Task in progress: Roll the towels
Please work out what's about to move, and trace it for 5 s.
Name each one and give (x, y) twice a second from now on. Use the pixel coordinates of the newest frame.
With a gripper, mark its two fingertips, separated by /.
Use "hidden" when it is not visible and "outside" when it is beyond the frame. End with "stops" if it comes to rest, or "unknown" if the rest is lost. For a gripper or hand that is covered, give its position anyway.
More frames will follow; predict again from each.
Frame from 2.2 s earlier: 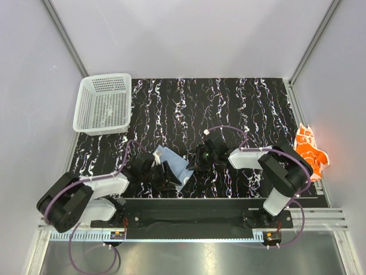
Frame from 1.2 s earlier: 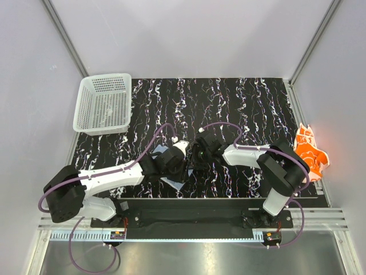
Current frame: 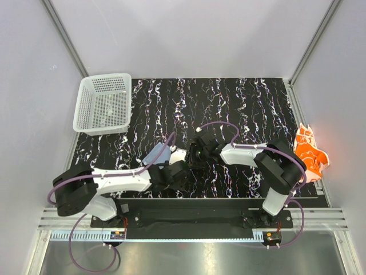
robot's left gripper: (174, 180)/(183, 183) (168, 180)/(180, 184) (163, 179)/(175, 185) (167, 179)/(178, 186) (174, 180)/(183, 189) (174, 175)/(184, 184) (176, 175)/(185, 182) (176, 170)/(185, 177) (181, 174)/(190, 181) (178, 174)/(186, 180) (183, 175)/(186, 177)
robot's right gripper: (185, 167)/(187, 168) (184, 168)/(186, 168) (184, 167)/(186, 168) (184, 167)/(186, 167) (184, 167)/(186, 167) (185, 166)/(187, 166) (188, 163)/(190, 163) stops

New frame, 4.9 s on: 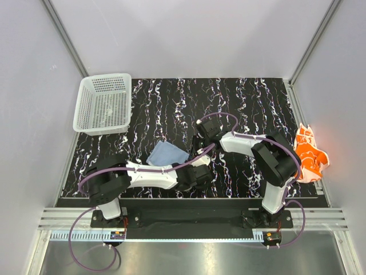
light blue towel: (172, 161) (176, 159) (182, 165) (183, 168) (180, 169) (179, 170) (177, 170) stops
robot's left gripper: (182, 175)/(186, 178) (186, 175)/(187, 176) (190, 182)/(192, 183) (190, 181)/(191, 181) (192, 177)/(193, 177) (192, 177)/(193, 176) (183, 178)/(188, 177) (184, 177)/(194, 180) (182, 183)/(191, 187) (184, 182)/(192, 186) (183, 182)/(185, 183)
robot's right gripper: (190, 161)/(191, 161) (194, 159)/(197, 160) (214, 142)/(225, 146) (213, 161)/(223, 166) (196, 169)/(206, 174) (192, 165)/(198, 167) (191, 168)/(192, 168) stops

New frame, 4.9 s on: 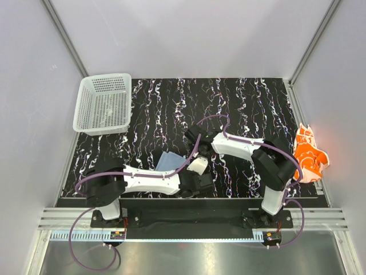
robot's left gripper: (183, 181)/(186, 183) (187, 185)/(188, 186) (187, 189)/(188, 190) (183, 187)/(184, 187) (182, 187)/(183, 187) (180, 187)/(180, 186) (180, 186)/(181, 185) (180, 186)/(181, 185) (174, 180)/(178, 178) (178, 174)/(187, 176) (188, 181)/(197, 187)
robot's right gripper: (191, 171)/(192, 171) (191, 172)/(195, 173) (200, 154)/(209, 156) (199, 163)/(206, 165) (185, 172)/(191, 173) (186, 172)/(191, 174) (185, 173)/(190, 175) (182, 173)/(186, 175) (185, 173)/(186, 174) (192, 173)/(193, 174) (194, 174)/(196, 175)

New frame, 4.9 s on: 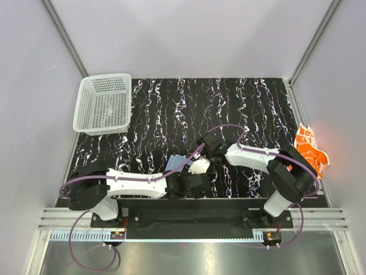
light blue towel: (181, 172) (180, 172) (180, 172) (185, 172) (185, 173) (186, 174) (188, 175) (186, 175) (184, 176) stops
robot's left gripper: (188, 181)/(197, 187) (188, 182)/(195, 186) (190, 183)/(191, 184) (190, 184)/(191, 185) (189, 185)/(190, 185) (190, 185)/(191, 185) (191, 184)/(192, 184) (189, 184)/(189, 184) (187, 186)/(187, 186) (186, 186)/(187, 185) (183, 176)/(189, 174)
robot's right gripper: (194, 174)/(196, 175) (194, 174)/(196, 175) (193, 174)/(196, 175) (198, 170)/(209, 173) (209, 163)/(220, 166) (215, 152)/(227, 157) (210, 161)/(220, 166) (194, 170)/(202, 174) (190, 172)/(197, 175) (190, 174)/(192, 174) (192, 172)/(194, 173)

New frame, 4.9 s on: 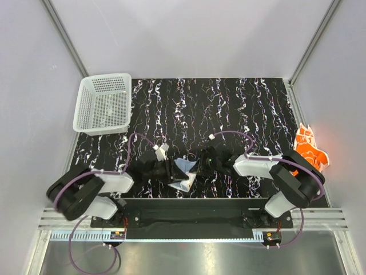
light blue towel: (183, 175) (184, 175) (184, 175) (183, 175) (184, 175) (190, 176) (192, 177) (190, 176) (186, 176) (184, 176) (183, 175)
robot's left gripper: (185, 179)/(188, 177) (175, 180)/(185, 182) (183, 180)/(194, 186) (182, 182)/(189, 186) (183, 183)/(188, 185) (186, 182)/(190, 184) (185, 186)/(189, 188) (186, 184)/(189, 185) stops
robot's right gripper: (192, 172)/(193, 173) (192, 172)/(194, 173) (191, 172)/(193, 173) (190, 172)/(192, 173) (189, 172)/(196, 174) (197, 167)/(208, 171) (212, 156)/(224, 162) (210, 164)/(221, 170) (190, 172)/(200, 176) (185, 173)/(194, 176) (185, 174)/(188, 175)

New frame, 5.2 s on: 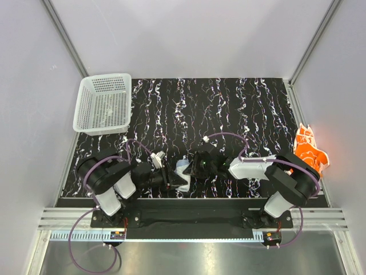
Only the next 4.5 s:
light blue towel: (182, 175) (181, 175) (180, 175) (180, 175) (181, 175) (179, 175) (172, 170) (171, 165) (154, 144) (122, 106)
robot's left gripper: (184, 185)/(187, 183) (177, 179)/(185, 177) (166, 178)/(177, 177) (175, 178)/(180, 178) (178, 178)/(180, 177) (174, 178)/(176, 178) (168, 172)/(169, 172) (165, 164)/(166, 164) (153, 144)/(155, 143) (107, 104)/(108, 103)
robot's right gripper: (185, 174)/(188, 175) (184, 173)/(187, 174) (182, 173)/(185, 174) (183, 173)/(186, 174) (182, 173)/(188, 174) (188, 169)/(205, 172) (199, 164)/(218, 168) (199, 168)/(217, 172) (184, 163)/(201, 166) (197, 170)/(213, 173)

